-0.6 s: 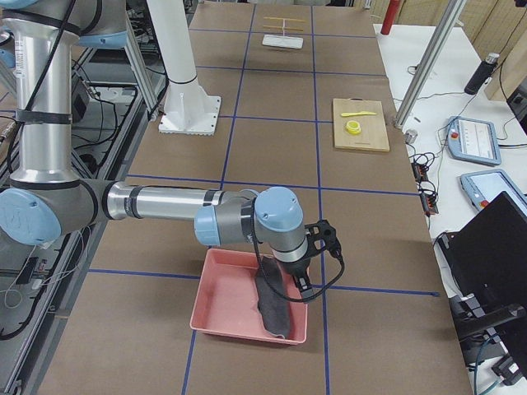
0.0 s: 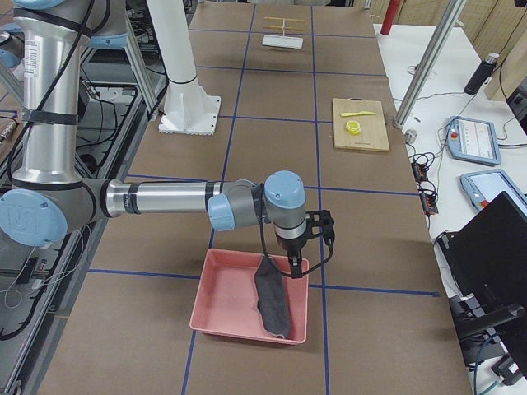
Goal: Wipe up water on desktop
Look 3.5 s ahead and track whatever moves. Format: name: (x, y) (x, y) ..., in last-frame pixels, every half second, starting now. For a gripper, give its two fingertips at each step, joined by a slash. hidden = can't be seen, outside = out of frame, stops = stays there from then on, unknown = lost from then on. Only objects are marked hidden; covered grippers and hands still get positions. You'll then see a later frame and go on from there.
robot's right gripper: (296, 245)/(299, 273) (275, 265)/(279, 293) (275, 257)/(277, 286) (272, 258)/(274, 288) (266, 261)/(266, 291) stops

